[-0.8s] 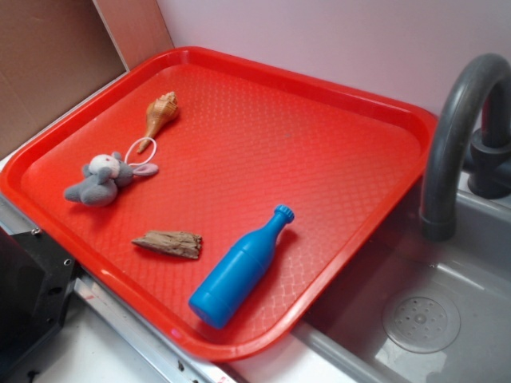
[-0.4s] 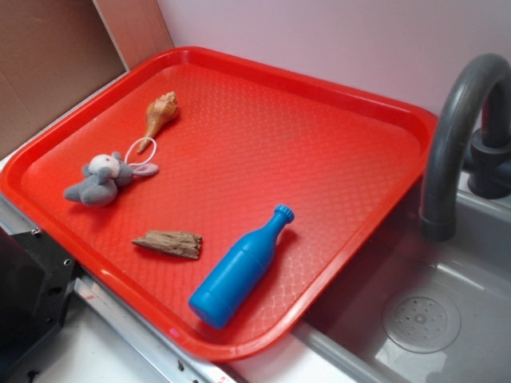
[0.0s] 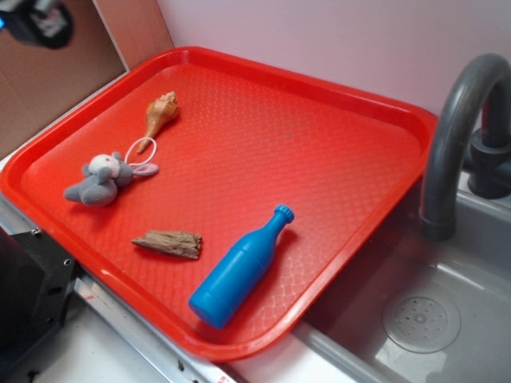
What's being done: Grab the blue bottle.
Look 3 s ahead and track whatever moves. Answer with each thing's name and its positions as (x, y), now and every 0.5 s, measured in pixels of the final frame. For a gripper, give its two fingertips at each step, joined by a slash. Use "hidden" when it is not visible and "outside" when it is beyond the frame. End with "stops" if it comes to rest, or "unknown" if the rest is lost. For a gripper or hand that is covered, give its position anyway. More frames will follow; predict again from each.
blue plastic bottle: (239, 270) (239, 270) (239, 270) (239, 270) (238, 271) (231, 257) (212, 189)
robot's right gripper: (5, 32)/(55, 43) (124, 96)/(181, 120) (194, 193)/(249, 231) (209, 264)/(256, 306) (210, 290)/(255, 334) (217, 292)/(250, 327) (194, 229)/(227, 263)

